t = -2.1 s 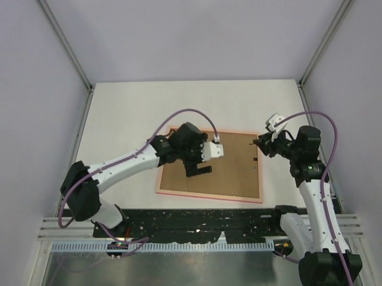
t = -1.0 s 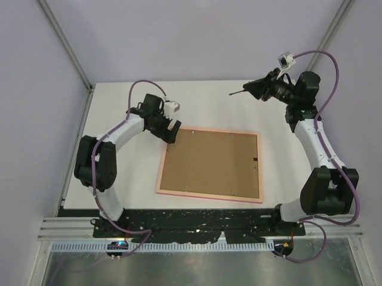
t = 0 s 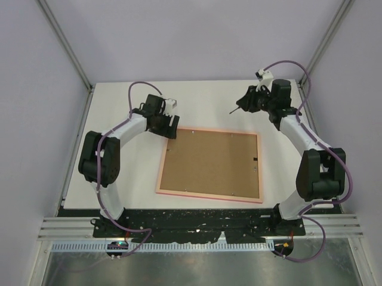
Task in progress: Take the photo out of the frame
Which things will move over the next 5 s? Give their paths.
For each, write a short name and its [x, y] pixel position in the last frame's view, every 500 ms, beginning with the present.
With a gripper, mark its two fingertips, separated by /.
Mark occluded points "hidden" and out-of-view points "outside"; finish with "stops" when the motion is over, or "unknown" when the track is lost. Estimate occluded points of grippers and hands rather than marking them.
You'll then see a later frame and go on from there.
black screwdriver: [240, 107] [236, 112] [239, 113] [240, 120] [241, 124] [241, 125] [240, 126] [239, 126] [237, 126] stops
robot's right gripper: [237, 103]/[241, 102] [233, 109]/[237, 107] [235, 108]/[239, 106] [236, 115]/[240, 113] [237, 122]/[240, 120] [237, 122]/[240, 120] [235, 124]/[239, 122] [234, 124]/[238, 121] [233, 123]/[237, 121] [231, 123]/[235, 121] [230, 124]/[233, 121]

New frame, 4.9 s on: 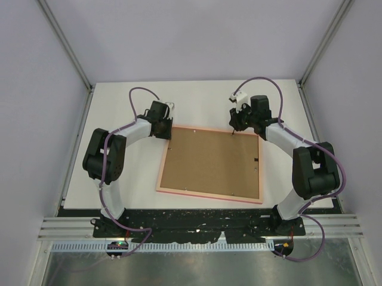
black screwdriver: [236, 127] [233, 127] [227, 127] [219, 126] [208, 123] [199, 121] [198, 121] [197, 121] [199, 124] [202, 126] [214, 129]
robot's right gripper: [230, 124]/[233, 121] [227, 126]/[230, 124] [226, 128]/[229, 125] [208, 119]/[211, 116] [194, 121]/[197, 118] [194, 119]/[197, 116] [192, 120]/[195, 117] [191, 120]/[195, 117] [191, 119]/[194, 116] [193, 124]/[196, 121] [217, 125]/[220, 120]

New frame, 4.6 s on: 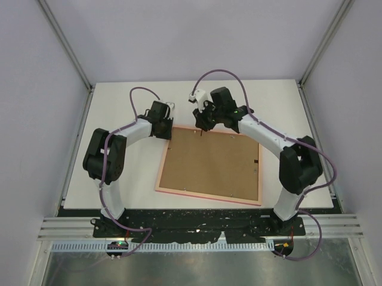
black screwdriver: [203, 127] [218, 130] [218, 132] [219, 131] [221, 130] [220, 128] [212, 121] [205, 115] [206, 115] [206, 114] [208, 111]
robot's right gripper: [198, 125]/[200, 121] [217, 128]/[219, 124] [214, 130]/[216, 126] [216, 124]/[219, 121] [217, 126]/[220, 123] [216, 127]/[219, 124] [208, 107]/[212, 105] [200, 113]/[203, 112] [202, 112]/[206, 111] [204, 108]/[207, 108] [205, 107]/[209, 108]

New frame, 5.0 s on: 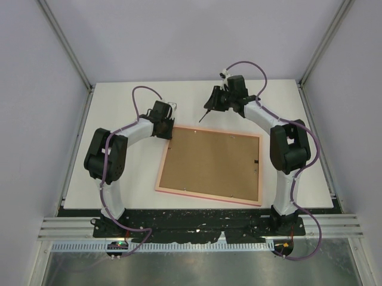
black screwdriver: [208, 111] [206, 114] [205, 116] [204, 116] [204, 118] stops
robot's right gripper: [205, 107]/[209, 108] [203, 112]/[207, 112] [202, 112]/[206, 112] [201, 112]/[205, 112] [202, 116]/[205, 116] [201, 116]/[205, 116] [200, 116]/[204, 116] [198, 116]/[201, 115] [195, 115]/[199, 115] [195, 115]/[199, 114] [199, 115]/[203, 115]

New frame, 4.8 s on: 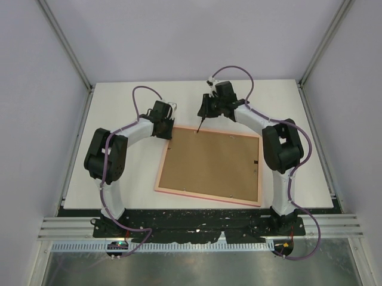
black screwdriver: [203, 119] [202, 121] [202, 123] [200, 130] [200, 128] [198, 117] [201, 119] stops
robot's right gripper: [198, 115]/[202, 115] [198, 117]/[202, 117] [197, 117]/[201, 117] [196, 129]/[199, 127] [195, 123]/[198, 120] [194, 115]/[198, 114] stops

